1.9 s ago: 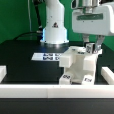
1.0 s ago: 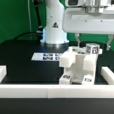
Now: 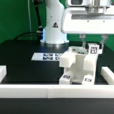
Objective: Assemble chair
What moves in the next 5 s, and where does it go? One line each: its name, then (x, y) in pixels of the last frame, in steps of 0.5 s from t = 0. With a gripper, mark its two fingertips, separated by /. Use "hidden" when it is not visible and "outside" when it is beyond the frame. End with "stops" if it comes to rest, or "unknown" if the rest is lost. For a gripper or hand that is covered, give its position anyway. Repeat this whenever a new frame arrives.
white chair assembly: (81, 64) (81, 64) (81, 64) (83, 64) (84, 64) (89, 62) (91, 62) (91, 62) (91, 62) (91, 62) (90, 62)
white tagged cube nut: (94, 49) (93, 49) (93, 49) (92, 49) (93, 49) (102, 48) (105, 48) (105, 48) (105, 48) (105, 48) (103, 47)
gripper: (85, 49)/(101, 49) (88, 49)/(98, 49) (88, 48)/(98, 49) (89, 48)/(97, 49) (89, 48)/(98, 49) (85, 47)/(102, 50) (85, 45)/(103, 47) (88, 39)/(106, 40) (89, 39)/(107, 40) (85, 40)/(103, 41) (82, 45)/(99, 47)

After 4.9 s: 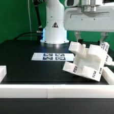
white chair assembly: (90, 62) (88, 63) (86, 63) stops
white tagged cube nut: (103, 47) (100, 47) (97, 48) stops
gripper: (82, 44)/(99, 46) (79, 47)/(96, 50) (75, 51)/(93, 53) (70, 52)/(89, 54) (70, 39)/(90, 39) (67, 36)/(86, 35) (59, 38)/(79, 37) (60, 37)/(79, 36) (60, 37)/(78, 36) (61, 40)/(79, 38) (65, 41)/(83, 39)

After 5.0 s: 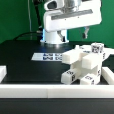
white tagged cube nut: (97, 48) (97, 48) (97, 48) (97, 48) (96, 48) (96, 49) (95, 49) stops
gripper: (65, 41)/(83, 39) (64, 44)/(81, 41) (61, 46)/(77, 44) (59, 48)/(74, 46) (63, 50)/(79, 49) (68, 51)/(84, 50) (69, 49)/(85, 48) (66, 50)/(82, 49) (68, 54)/(83, 53) (68, 55)/(84, 54) (70, 58)/(85, 58)

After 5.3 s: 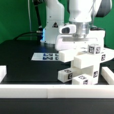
white tagged cube nut: hidden hidden hidden hidden (71, 50) (73, 41) (75, 39) (76, 37) (78, 36) (79, 38) (79, 39)
gripper: (71, 60)/(86, 60) (71, 60)/(86, 60) (73, 60)/(81, 60) (72, 60)/(79, 60) (67, 50)/(74, 50) (68, 41)/(76, 41) (72, 39)/(79, 38) (72, 35)/(79, 35) (72, 34)/(80, 34) (74, 37)/(82, 37) (74, 37)/(83, 37)

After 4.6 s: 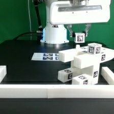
white chair assembly: (86, 63) (86, 63) (86, 63) (86, 63) (85, 63) (85, 63) (85, 63) (85, 63) (84, 63) (84, 63) (83, 63)
white tagged cube nut: (95, 49) (95, 49) (95, 49) (94, 49) (94, 49) (94, 49) (94, 49) (93, 49) (92, 49) (91, 49) (90, 49)
white tagged cube nut: (80, 38) (79, 39) (78, 40) (78, 42) (78, 43) (78, 43) (78, 43) (77, 43) stops
gripper: (75, 37)/(83, 36) (74, 38)/(82, 37) (73, 39)/(81, 39) (73, 41)/(82, 40) (73, 42)/(81, 42) (73, 42)/(81, 42) (73, 42)/(81, 42) (73, 42)/(81, 42) (74, 42)/(82, 42) (75, 41)/(82, 43) (73, 41)/(86, 43)

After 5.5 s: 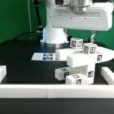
gripper: (71, 41)/(89, 43) (70, 42)/(88, 42) (68, 43)/(85, 41) (70, 43)/(81, 41) (72, 42)/(79, 42) (72, 42)/(80, 42) (72, 42)/(80, 42) (73, 42)/(81, 42) (69, 41)/(87, 43) (70, 42)/(89, 42) (70, 43)/(87, 42)

